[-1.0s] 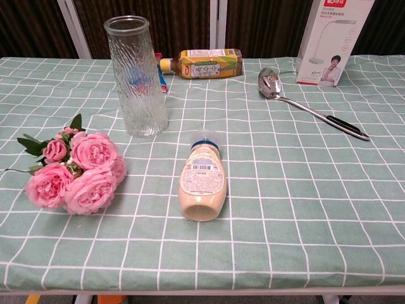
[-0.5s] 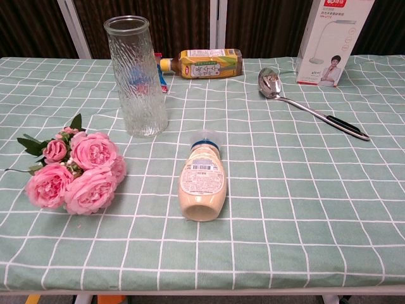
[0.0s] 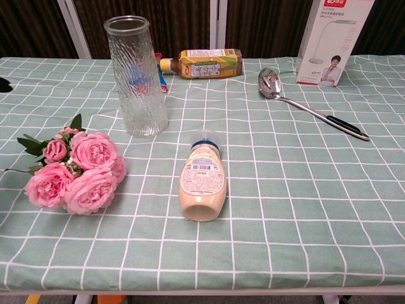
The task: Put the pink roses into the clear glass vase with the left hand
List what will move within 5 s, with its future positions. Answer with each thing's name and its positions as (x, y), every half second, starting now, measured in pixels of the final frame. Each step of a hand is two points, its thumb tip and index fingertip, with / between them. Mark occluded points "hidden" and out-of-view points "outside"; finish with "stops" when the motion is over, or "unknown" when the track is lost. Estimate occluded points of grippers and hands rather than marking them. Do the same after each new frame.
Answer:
pink rose bouquet: (73, 168) (74, 169) (75, 170) (77, 175) (56, 153) (11, 6) hidden hidden (110, 3) (109, 8) (114, 19)
left robot hand: (0, 161)/(12, 89) (34, 201)/(94, 118) (53, 211)/(116, 139) (67, 210)/(115, 157) (56, 179)/(91, 130) outside outside outside outside outside outside

